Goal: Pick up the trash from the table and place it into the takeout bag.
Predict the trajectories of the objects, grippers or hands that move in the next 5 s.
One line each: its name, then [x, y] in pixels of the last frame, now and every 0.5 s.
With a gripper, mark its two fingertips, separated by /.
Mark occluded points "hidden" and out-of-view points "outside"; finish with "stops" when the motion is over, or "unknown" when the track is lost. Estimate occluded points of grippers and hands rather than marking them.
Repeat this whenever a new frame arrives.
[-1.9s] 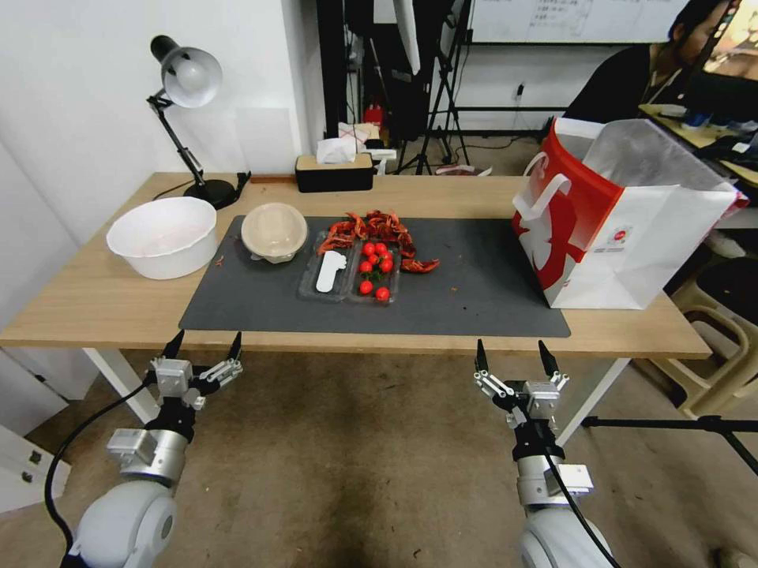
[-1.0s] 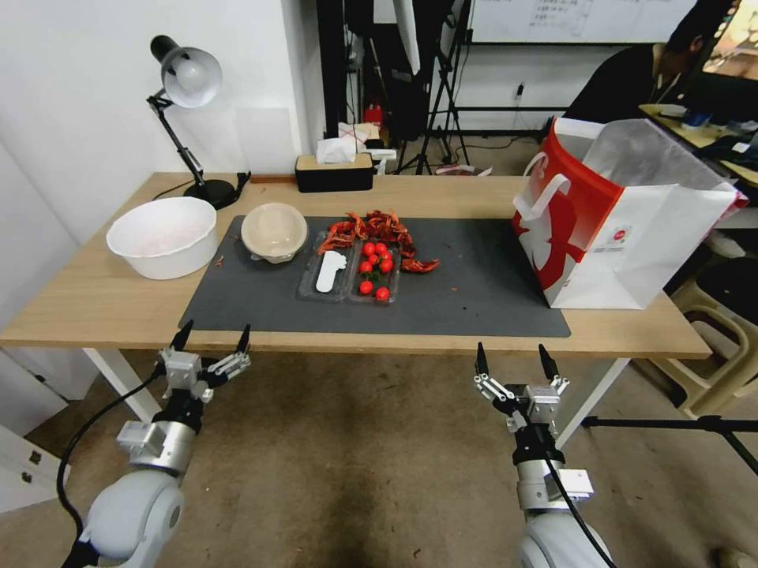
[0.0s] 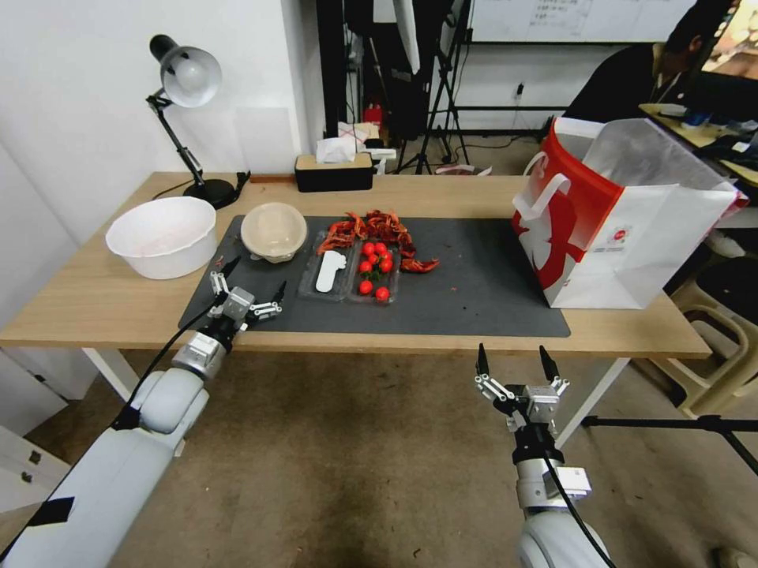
beige disposable bowl: [274, 232] [274, 232] [274, 232] [274, 232] [274, 232] [271, 230] [268, 227] [274, 222] [306, 196] [378, 145] [509, 97]
robot's left gripper: [241, 259]/[285, 282] [251, 232]/[291, 263] [258, 226]/[292, 258] [259, 234]/[285, 262] [263, 240]/[280, 260] [264, 243]/[277, 259] [272, 251]/[275, 255] [277, 247]/[277, 247] [300, 226]/[300, 227] [370, 170]/[370, 170] [498, 112]/[498, 112]

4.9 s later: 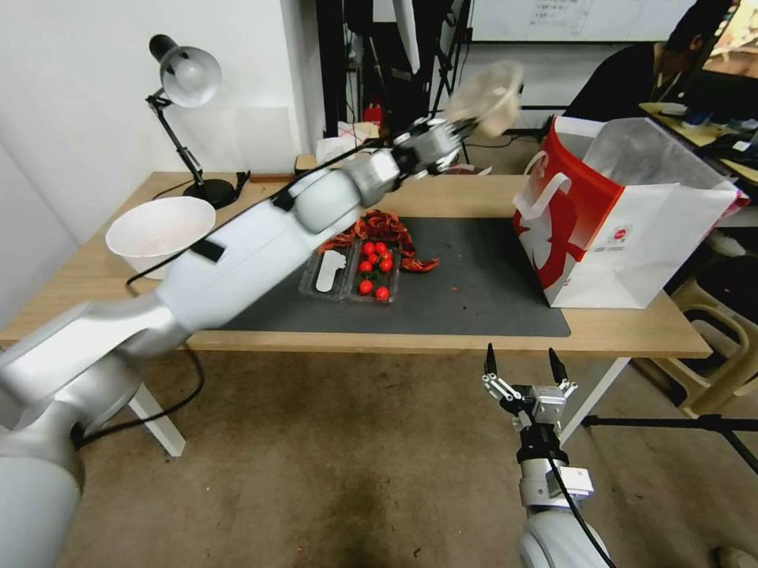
beige disposable bowl: [486, 101] [605, 82] [653, 111] hidden hidden hidden hidden hidden hidden hidden hidden
robot's left gripper: [475, 121]/[476, 121] [593, 100]/[593, 100] [646, 129]/[646, 129] [646, 149]/[649, 158] [599, 112]/[619, 153] [453, 120]/[492, 163] [351, 162]/[393, 194] [279, 195]/[325, 223] [242, 231]/[291, 255] [226, 253]/[278, 272] [211, 275]/[264, 288]

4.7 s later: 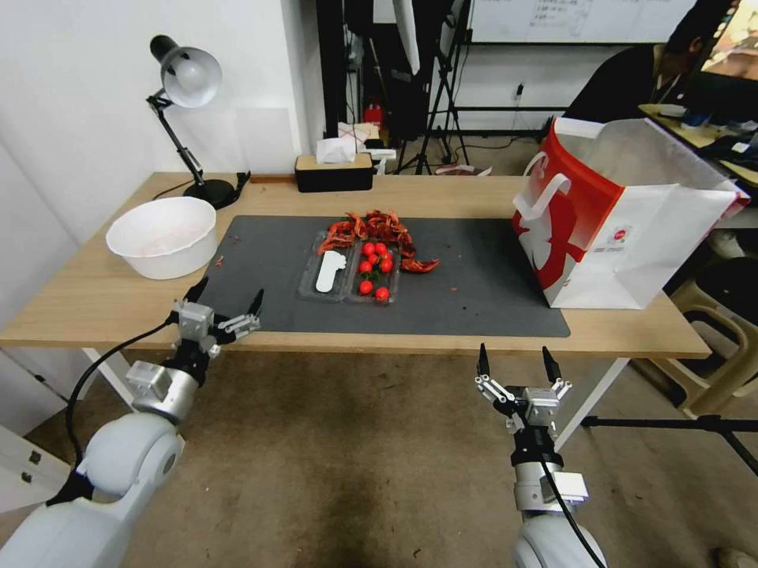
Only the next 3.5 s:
robot's left gripper: [222, 258]/[274, 274] [202, 298]/[256, 307] [189, 327]/[244, 333] [189, 334]/[243, 341] stops

